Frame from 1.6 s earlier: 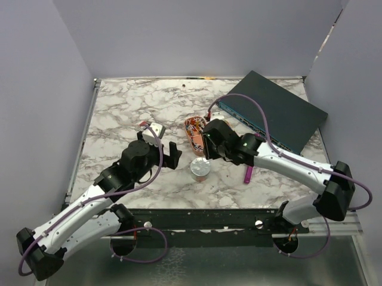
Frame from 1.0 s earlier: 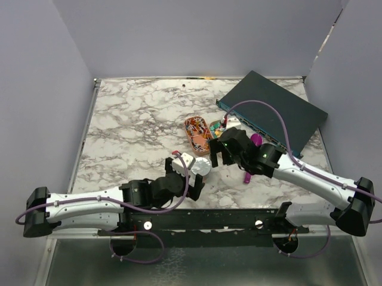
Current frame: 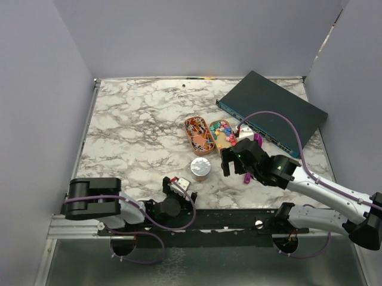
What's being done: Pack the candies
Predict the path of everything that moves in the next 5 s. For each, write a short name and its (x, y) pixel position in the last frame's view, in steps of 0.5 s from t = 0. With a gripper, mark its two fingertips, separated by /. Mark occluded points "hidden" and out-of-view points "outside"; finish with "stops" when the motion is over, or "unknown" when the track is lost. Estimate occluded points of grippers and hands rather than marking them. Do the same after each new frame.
small jar with silver lid: (201, 169) (202, 168) (204, 167) (208, 167) (211, 167) (212, 169) stops
robot's left gripper: (179, 181)/(197, 192) (186, 176)/(203, 186) (194, 171)/(210, 181) (200, 168)/(214, 178) (204, 168)/(216, 180) (205, 170)/(217, 182) stops
robot's right gripper: (222, 165)/(243, 159) (223, 166)/(244, 160) (223, 168)/(243, 162) (223, 170)/(244, 164) (222, 167)/(236, 163) (216, 158)/(221, 156) (214, 157)/(218, 156) (215, 160)/(217, 159) (221, 167)/(222, 167) (222, 180)/(222, 180) (220, 160)/(226, 159)

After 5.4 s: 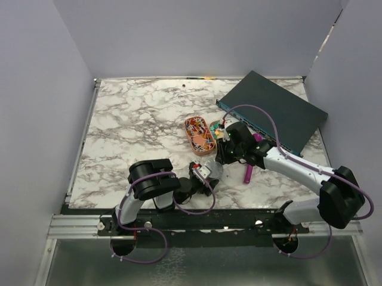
small jar with silver lid: (213, 170) (213, 170) (213, 170) (214, 171) (215, 173) (215, 175) (213, 170) (207, 163) (205, 164) stops
robot's left gripper: (205, 171)/(217, 183) (205, 171)/(217, 183) (205, 171)/(217, 183) (205, 171)/(216, 184) (206, 172)/(217, 185) (208, 172)/(218, 185) (206, 169)/(217, 181) (200, 163)/(213, 173) (198, 163)/(211, 173) (197, 163)/(212, 175) (192, 166)/(208, 177)
robot's right gripper: (216, 159)/(221, 158) (214, 160)/(216, 159) (215, 160)/(216, 160) (216, 162)/(217, 162) (218, 164)/(219, 164) (220, 166)/(220, 166) (222, 176)/(222, 176) (228, 186)/(229, 186) (227, 186)/(231, 185) (227, 185)/(232, 185) (226, 183)/(233, 182)

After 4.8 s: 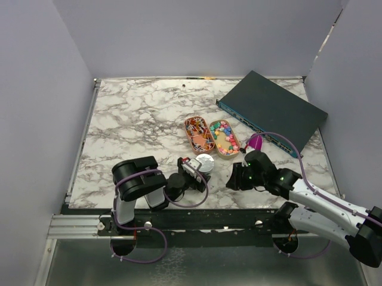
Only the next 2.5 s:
robot's left gripper: (195, 165)/(210, 176) (188, 169)/(204, 179) (181, 163)/(199, 171) (173, 137)/(194, 143) (147, 125)/(168, 125) (138, 125)/(160, 127)
robot's right gripper: (227, 185)/(233, 185) (223, 176)/(237, 174) (225, 163)/(244, 161) (230, 142)/(252, 142) (246, 127)/(268, 131) (251, 129)/(272, 131)

